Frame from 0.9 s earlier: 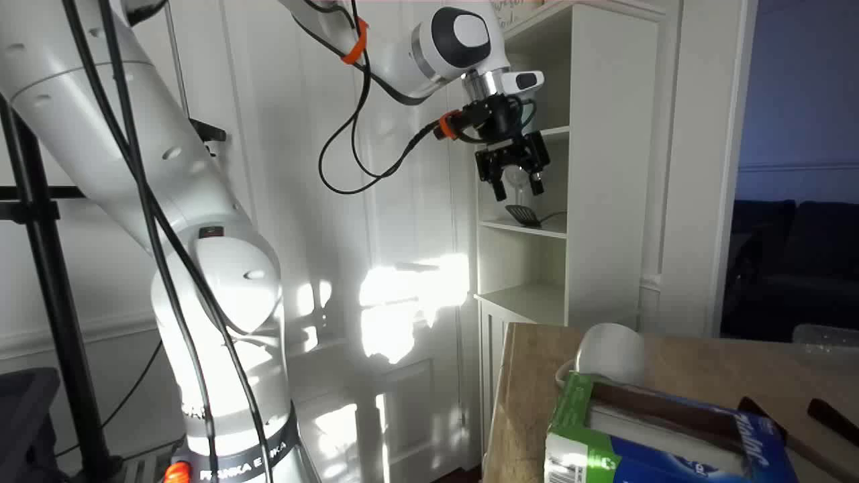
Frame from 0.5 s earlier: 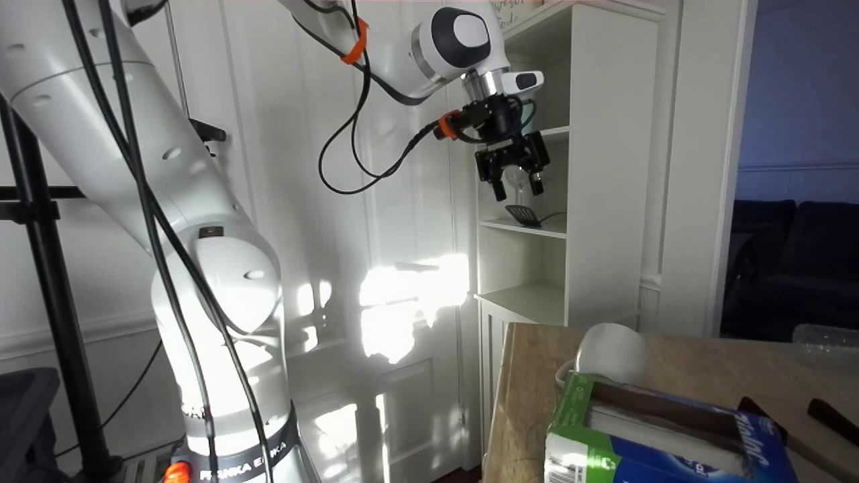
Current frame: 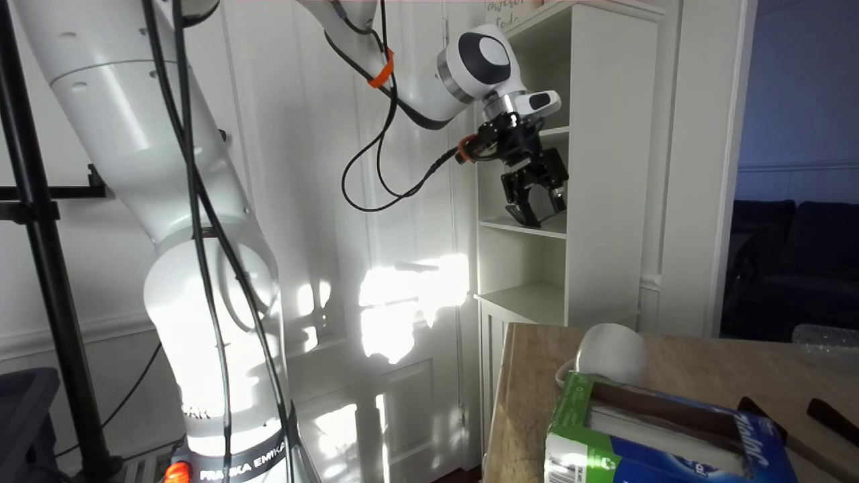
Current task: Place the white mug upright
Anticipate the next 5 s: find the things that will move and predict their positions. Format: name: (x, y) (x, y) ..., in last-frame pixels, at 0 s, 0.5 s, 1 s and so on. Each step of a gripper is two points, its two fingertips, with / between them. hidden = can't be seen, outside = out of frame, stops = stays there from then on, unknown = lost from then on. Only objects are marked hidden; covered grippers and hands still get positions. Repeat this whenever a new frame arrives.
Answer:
white mug: (609, 358) (609, 358) (609, 358) (609, 358) (609, 358) (609, 358) (609, 358) (612, 349) (618, 326) (622, 310) (606, 297)
gripper: (562, 210)/(533, 220) (591, 229)/(570, 244) (604, 272)/(597, 287) (603, 283)/(598, 297) (611, 307)/(605, 322) (624, 322)/(618, 337) (627, 346)/(624, 354) (618, 345)/(618, 347) (623, 324)/(622, 326) (640, 310)/(637, 310) (626, 306)/(622, 304)

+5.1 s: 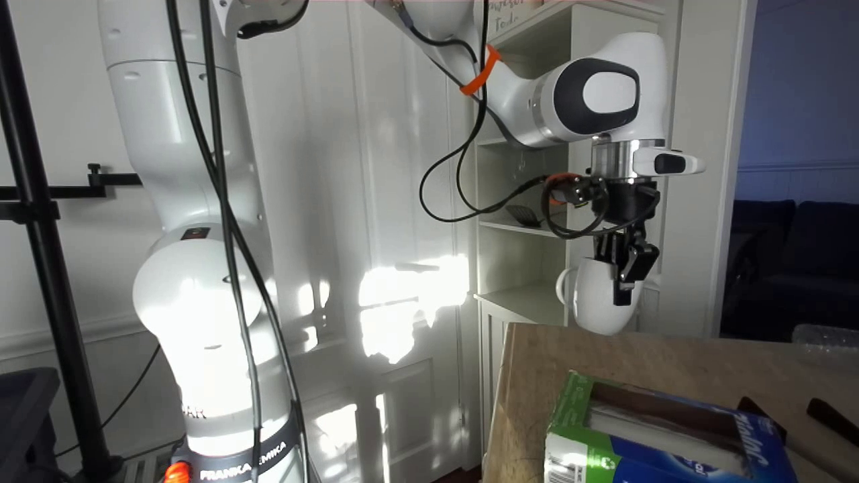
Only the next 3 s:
white mug: (604, 295) (593, 289) (628, 296) (679, 304) (733, 318) (754, 347) (760, 354)
gripper: (624, 304)/(621, 302) (608, 302)/(604, 299) (654, 311)/(650, 308) (704, 320)/(699, 316) (770, 333)/(764, 328) (785, 371)/(779, 366) (799, 369)/(783, 357)

